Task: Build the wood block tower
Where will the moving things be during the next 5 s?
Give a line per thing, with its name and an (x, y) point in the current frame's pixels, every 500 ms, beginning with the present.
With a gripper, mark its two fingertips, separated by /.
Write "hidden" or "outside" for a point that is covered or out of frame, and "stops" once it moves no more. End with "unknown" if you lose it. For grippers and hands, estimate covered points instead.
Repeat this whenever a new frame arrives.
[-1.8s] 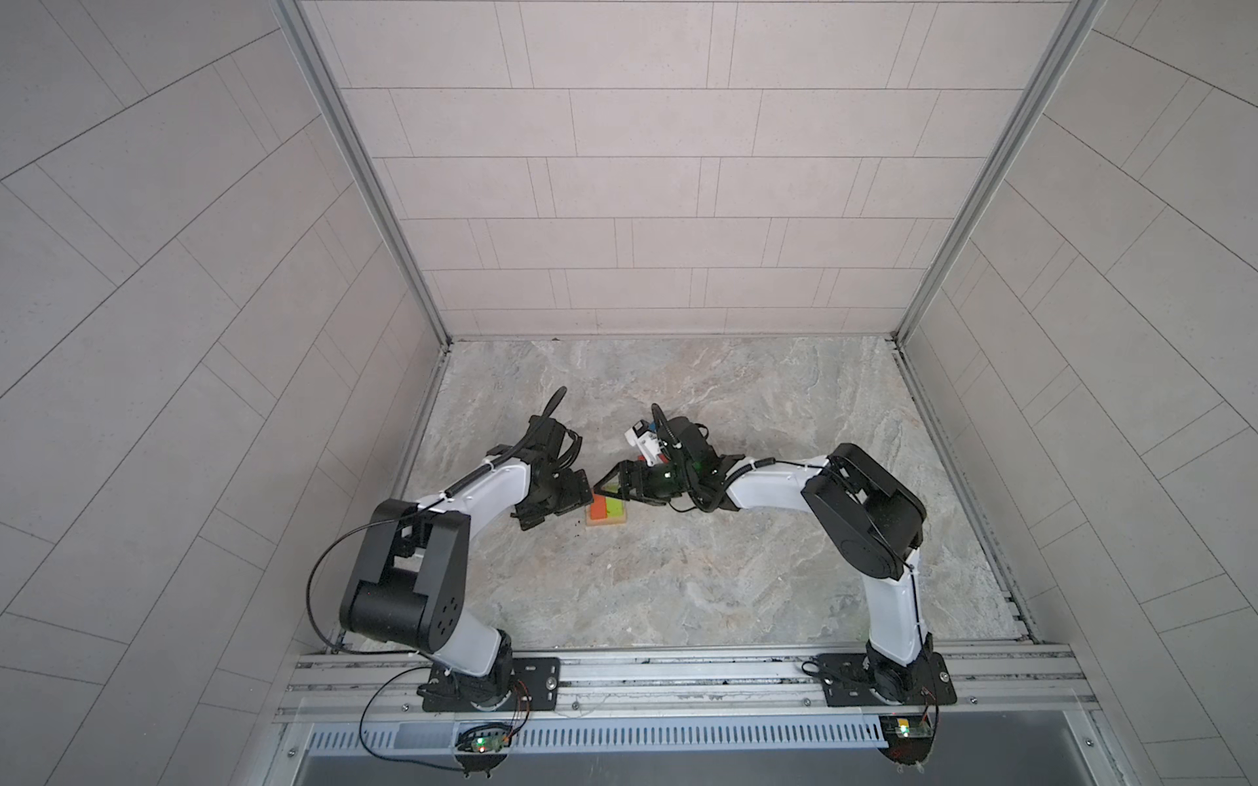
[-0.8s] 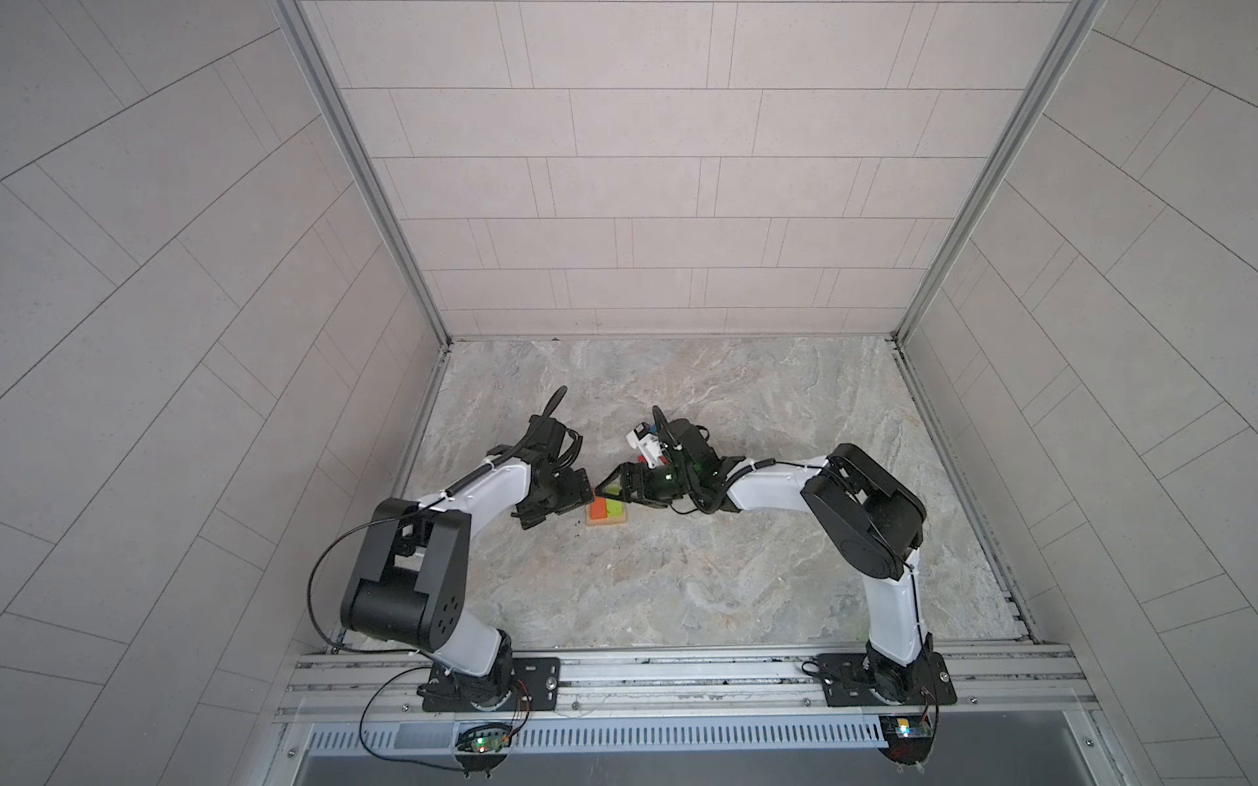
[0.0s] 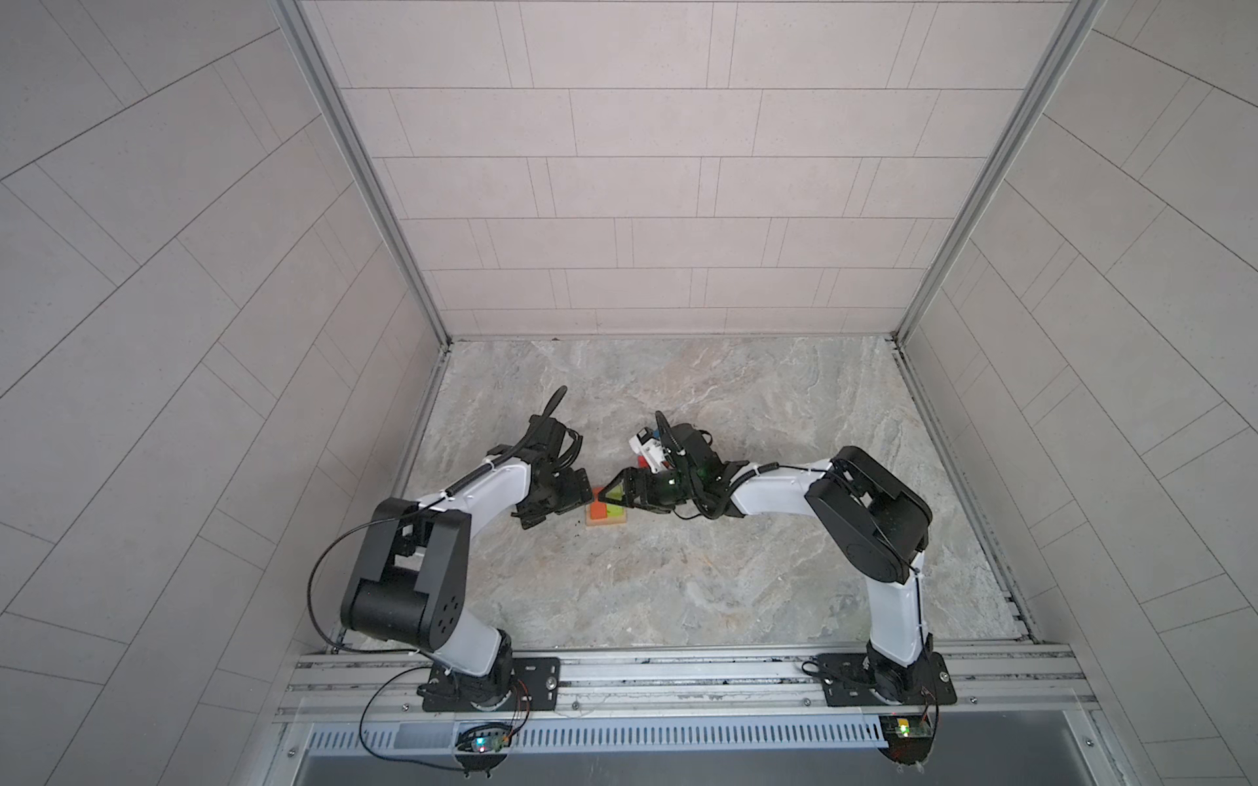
left gripper: (586, 505)/(588, 493) (586, 505)/(588, 493) (586, 505)/(588, 493) (586, 505)/(588, 493) (577, 498)/(589, 487) (577, 482)/(606, 473) (603, 469)/(643, 459) (617, 456)/(674, 442) (621, 462)/(678, 446) (625, 466)/(679, 455) (628, 467)/(677, 457)
right gripper: (598, 497)/(605, 501) (598, 504)/(605, 508) (596, 507)/(604, 511) (596, 507)/(603, 511) (617, 490)/(626, 496) (660, 478)/(673, 487) (697, 485)/(713, 499) (725, 493)/(747, 517) stops

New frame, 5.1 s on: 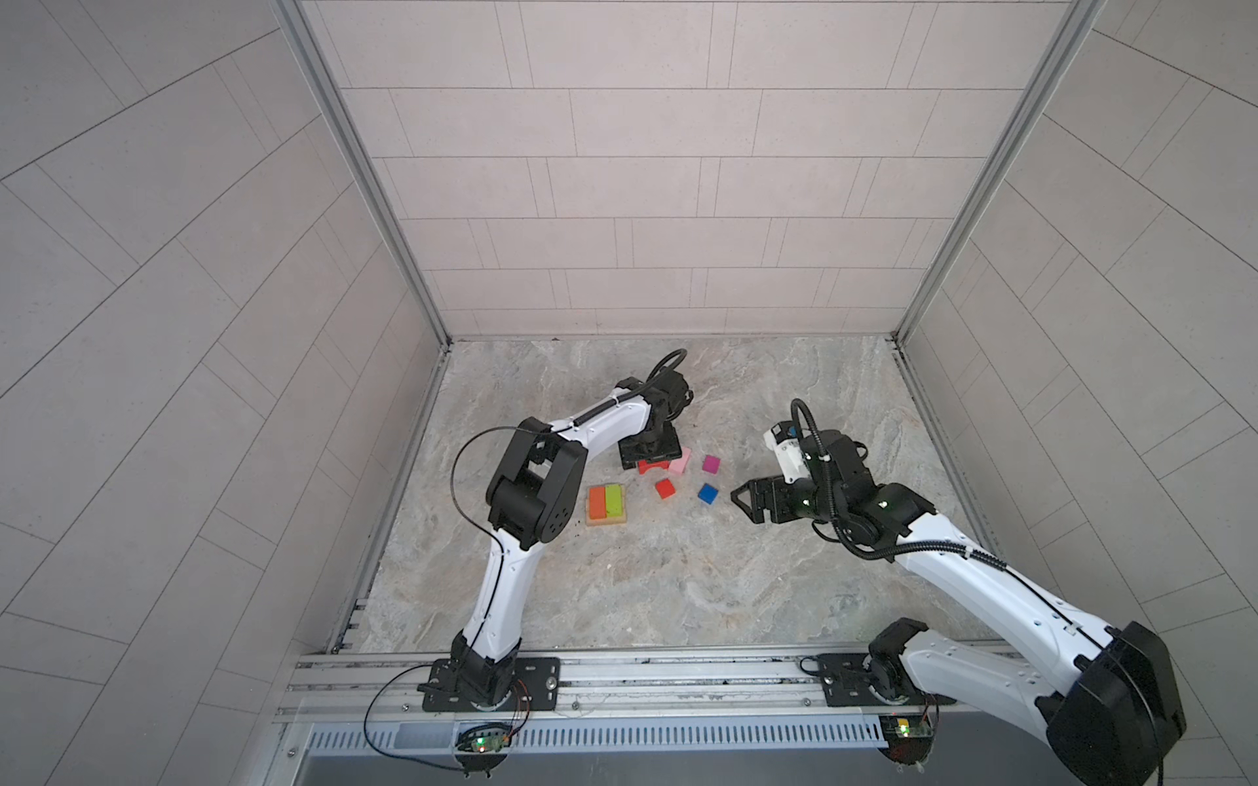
red arch block: (653, 460) (639, 469) (623, 479) (608, 489) stops
left gripper: (629, 468)/(676, 458) (616, 474)/(662, 468) (601, 481)/(645, 479) (586, 489)/(631, 489) (579, 496)/(623, 494) stops

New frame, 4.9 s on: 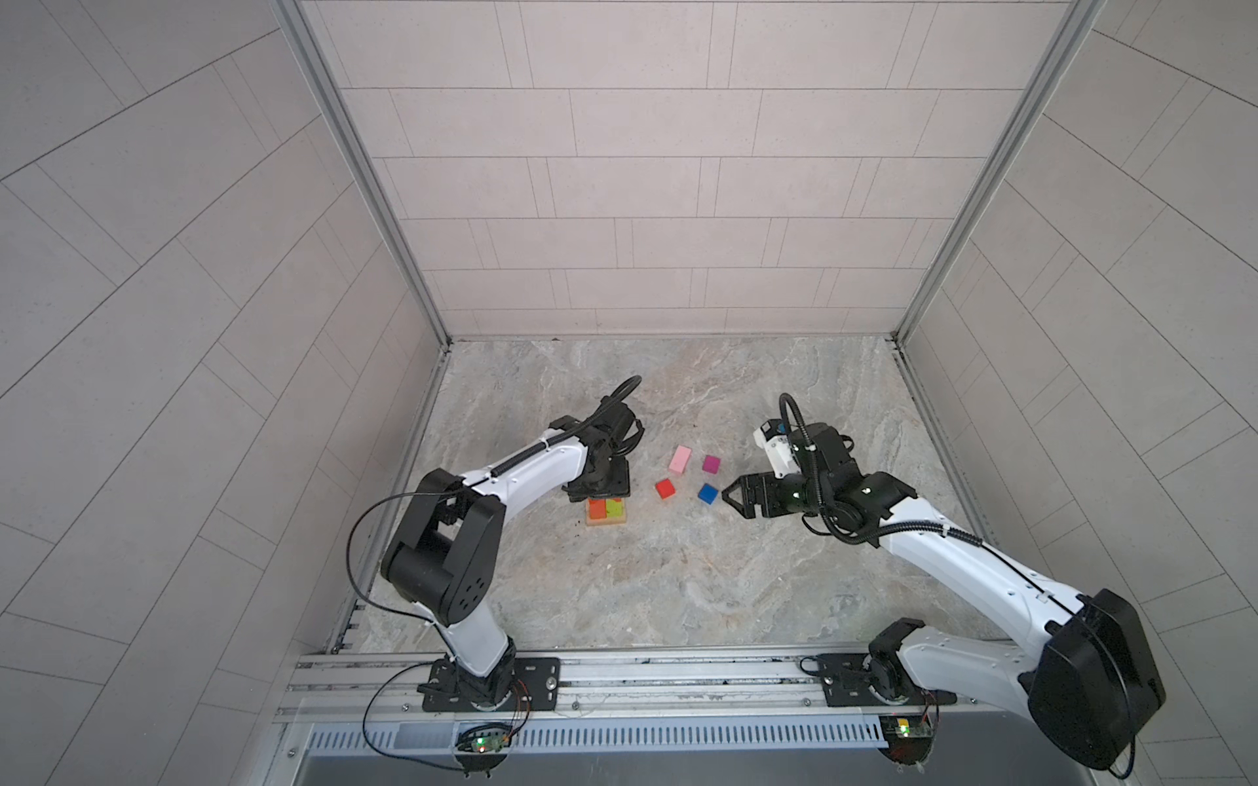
left gripper: (580, 499)/(625, 495) (575, 500)/(628, 496) (574, 502)/(629, 497) (574, 503)/(629, 497) (571, 495)/(629, 491) (569, 477)/(627, 475) (582, 476)/(618, 475) (581, 485)/(603, 481) stops
right gripper: (721, 493)/(743, 517) (721, 494)/(743, 517) (721, 495)/(743, 517) (721, 495)/(743, 517) (720, 492)/(741, 514) (709, 480)/(730, 500) (687, 471)/(707, 488) (667, 459)/(688, 481) (663, 458)/(685, 477) stops

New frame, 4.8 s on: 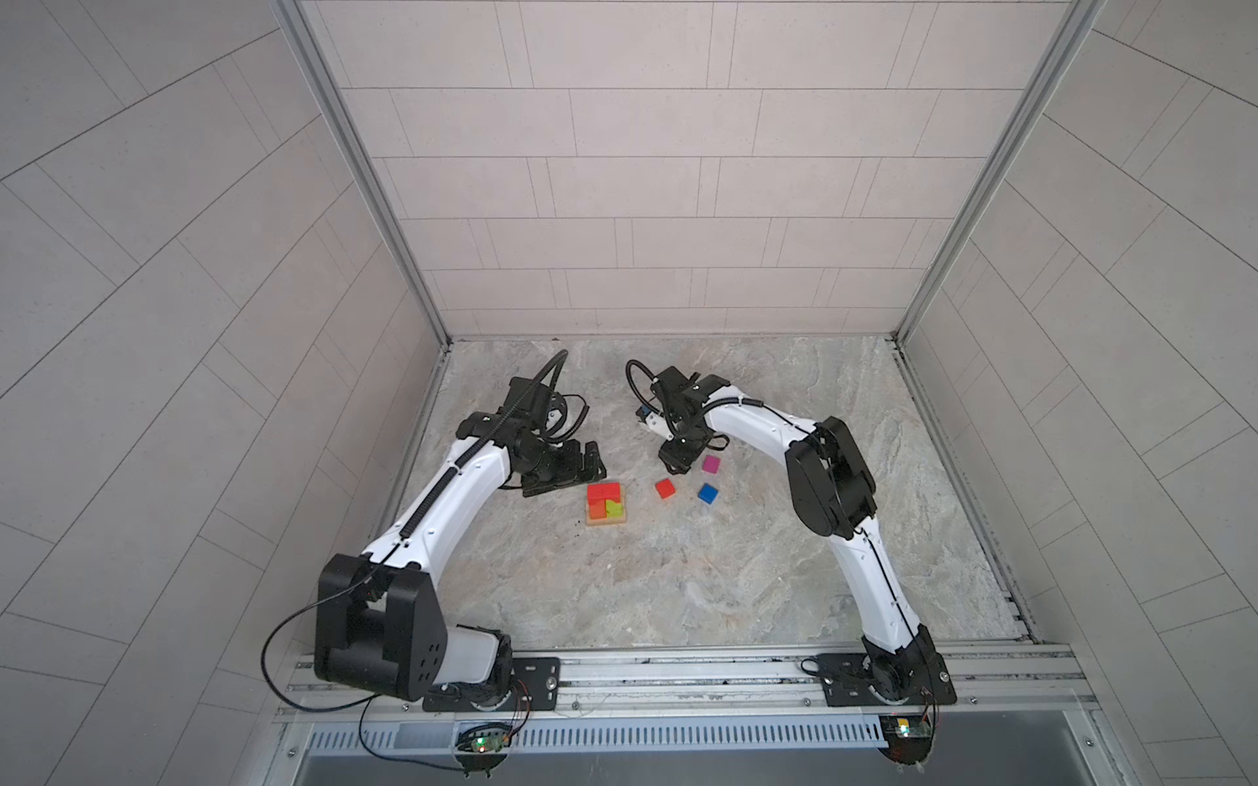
left gripper: (580, 481)/(603, 476) (580, 481)/(603, 476) (582, 482)/(606, 476) (584, 483)/(608, 476) (593, 485)/(618, 478) (628, 494)/(659, 491) (645, 507)/(699, 507) (658, 516)/(723, 519) (662, 519)/(725, 523) stops
right gripper: (662, 456)/(680, 474) (672, 442)/(686, 464) (675, 465)/(685, 488) (678, 487)/(683, 513) (685, 501)/(688, 527) (710, 478)/(717, 499) (742, 474)/(755, 494) (757, 475)/(774, 494) stops

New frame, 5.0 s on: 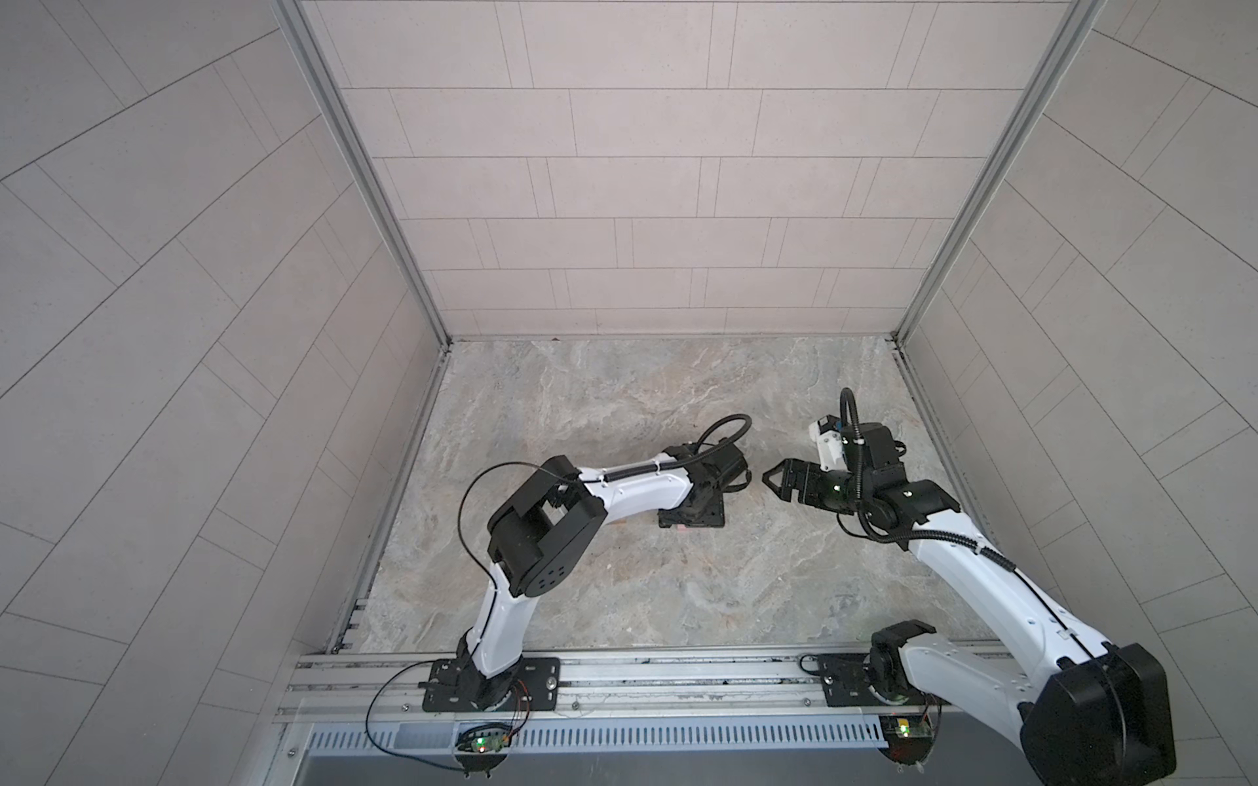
light pink rectangular block: (692, 521) (692, 521) (681, 505) (629, 473) (605, 478) (600, 485) stops
left gripper: (664, 525)/(719, 525) (667, 525)/(715, 525) (657, 508)/(704, 512) (606, 476)/(653, 477) (581, 479)/(628, 477) (576, 486)/(623, 483) stops
right gripper: (763, 477)/(782, 499) (763, 477)/(782, 499) (761, 477)/(782, 499) (751, 474)/(776, 496) (725, 483)/(757, 506) (716, 488)/(750, 511) stops

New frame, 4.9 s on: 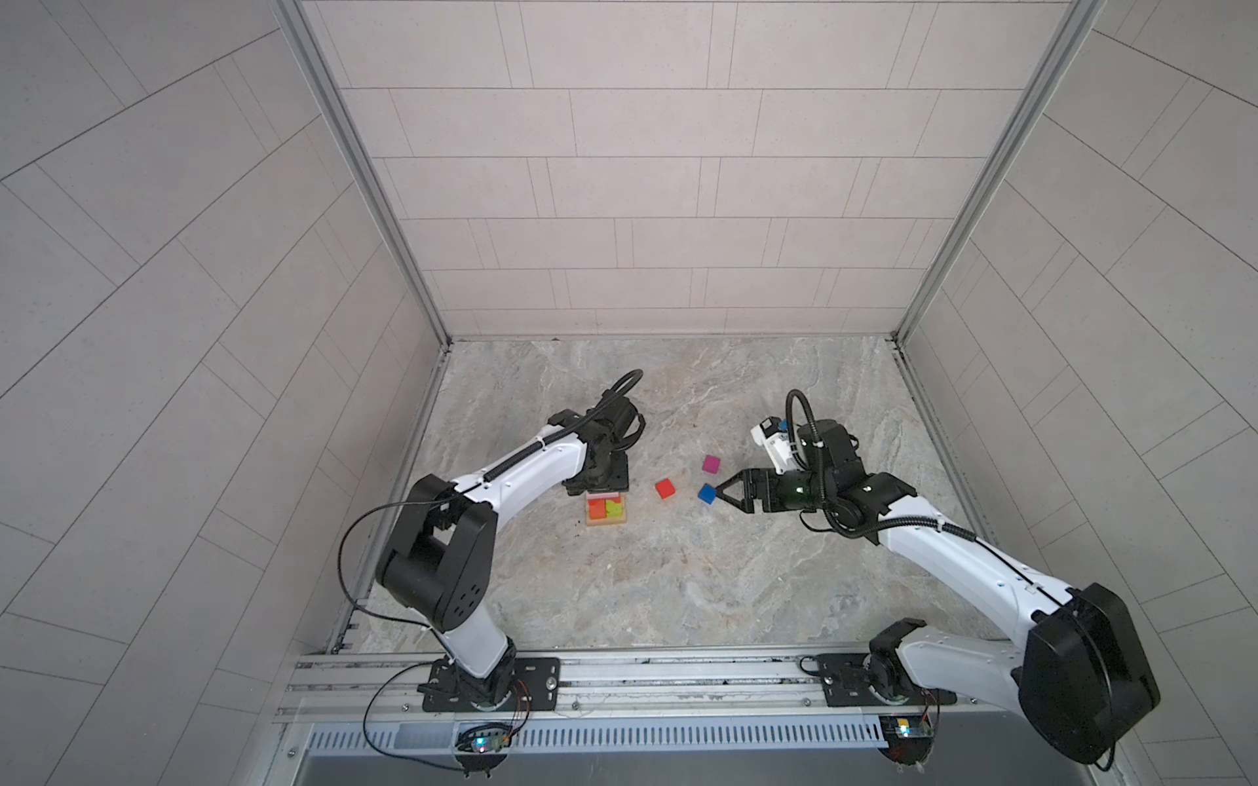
left gripper: (578, 493)/(623, 489) (578, 491)/(623, 487) (578, 491)/(623, 487) (578, 491)/(623, 487) (577, 493)/(624, 489) (573, 493)/(628, 489) (571, 493)/(631, 488) (576, 477)/(639, 476) (612, 465)/(671, 472) (639, 466)/(696, 476) (647, 477)/(706, 468)
right gripper: (714, 491)/(747, 511) (714, 491)/(747, 511) (714, 491)/(747, 512) (714, 491)/(747, 513) (714, 491)/(747, 513) (715, 493)/(747, 513) (715, 493)/(747, 513) (718, 493)/(750, 514) (723, 494)/(756, 516) (733, 497)/(767, 523) (737, 501)/(769, 527)

